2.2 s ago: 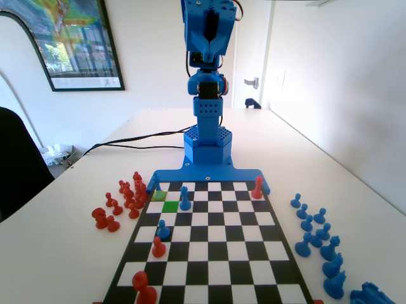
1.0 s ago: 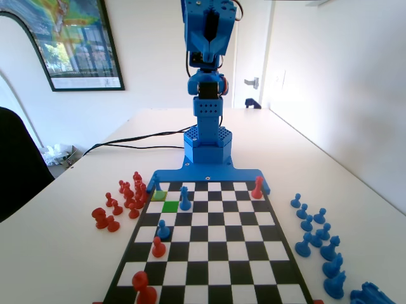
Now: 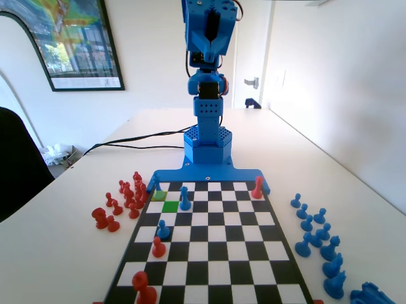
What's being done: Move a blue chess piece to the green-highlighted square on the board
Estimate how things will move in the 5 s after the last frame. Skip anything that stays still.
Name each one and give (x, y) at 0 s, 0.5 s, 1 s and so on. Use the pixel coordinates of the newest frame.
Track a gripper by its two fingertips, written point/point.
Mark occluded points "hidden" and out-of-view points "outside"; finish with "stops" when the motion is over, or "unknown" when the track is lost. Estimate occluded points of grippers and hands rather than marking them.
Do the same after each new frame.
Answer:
gripper: (206, 76)/(206, 76) (208, 53)/(208, 53) (166, 83)/(166, 83) (151, 139)/(151, 139) (151, 161)/(151, 161) (152, 179)/(161, 178) (153, 186)/(162, 185) (155, 190)/(163, 188) (155, 195)/(163, 194) (153, 197)/(161, 196) (154, 198)/(157, 197)

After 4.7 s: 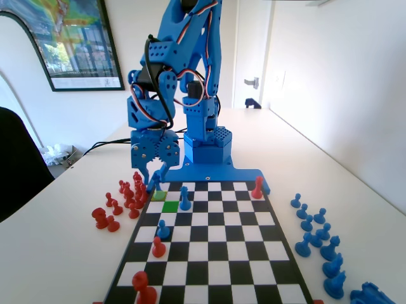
blue chess piece: (158, 189) (156, 188) (166, 181) (167, 190) (168, 198) stops
gripper: (152, 198)/(160, 196) (152, 198)/(155, 197) (164, 191)/(167, 190) (164, 203)/(167, 202) (165, 207)/(168, 207) (164, 209)/(169, 208) (164, 207)/(173, 205) (164, 196)/(172, 195) (172, 165)/(173, 164) (191, 115)/(191, 115) (206, 91)/(206, 91)

